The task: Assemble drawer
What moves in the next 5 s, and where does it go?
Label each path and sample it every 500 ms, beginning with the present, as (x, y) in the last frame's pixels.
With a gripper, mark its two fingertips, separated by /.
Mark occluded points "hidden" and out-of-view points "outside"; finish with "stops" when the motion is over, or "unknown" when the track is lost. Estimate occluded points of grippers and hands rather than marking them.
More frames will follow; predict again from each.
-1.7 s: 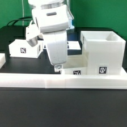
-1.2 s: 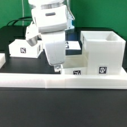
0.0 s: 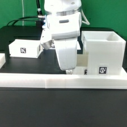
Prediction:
white drawer with knob: (86, 65) (90, 66) (94, 66) (95, 66) stops
gripper: (69, 72)/(68, 60) (72, 71)/(70, 59) (80, 68)/(76, 56) (62, 66)/(60, 54) (46, 47)/(48, 40) (42, 48)/(47, 41) (27, 45)/(40, 40) (23, 45)/(40, 42) (24, 45)/(42, 44) (28, 46)/(45, 46) (30, 47)/(47, 47)

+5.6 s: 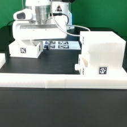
white drawer with knob: (26, 49) (28, 49) (30, 48) (34, 47) (38, 48) (46, 51) (54, 52) (59, 52) (62, 52) (63, 52) (65, 52)
gripper: (36, 50)/(46, 50) (41, 50)/(42, 50) (41, 50)/(42, 50) (47, 45)/(48, 44) (46, 47)/(47, 47) (50, 48)/(51, 48) (48, 50)/(48, 50) (49, 50)/(49, 49) (55, 49)/(55, 49) (56, 49)/(56, 49) (56, 49)/(56, 49)

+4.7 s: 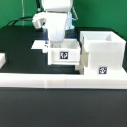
white drawer with knob: (63, 52) (66, 53) (67, 53) (69, 53) (70, 54) (74, 54) (76, 54) (78, 54) (80, 54) (81, 54) (81, 54)
gripper: (55, 49)/(55, 48) (57, 49)/(57, 49) (59, 50)/(59, 50) (60, 50)/(60, 49) (61, 51)/(61, 50) (66, 51)/(65, 51) (66, 51)/(66, 51) (69, 52)/(69, 51) (72, 51)/(70, 47) (66, 36)/(64, 30) (59, 37)/(56, 31)

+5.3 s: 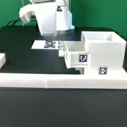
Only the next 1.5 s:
white drawer with knob: (81, 54) (84, 54) (97, 54) (98, 54)
gripper: (49, 46)/(47, 38) (58, 52)/(57, 44) (74, 55)/(73, 45) (60, 53)/(60, 44)

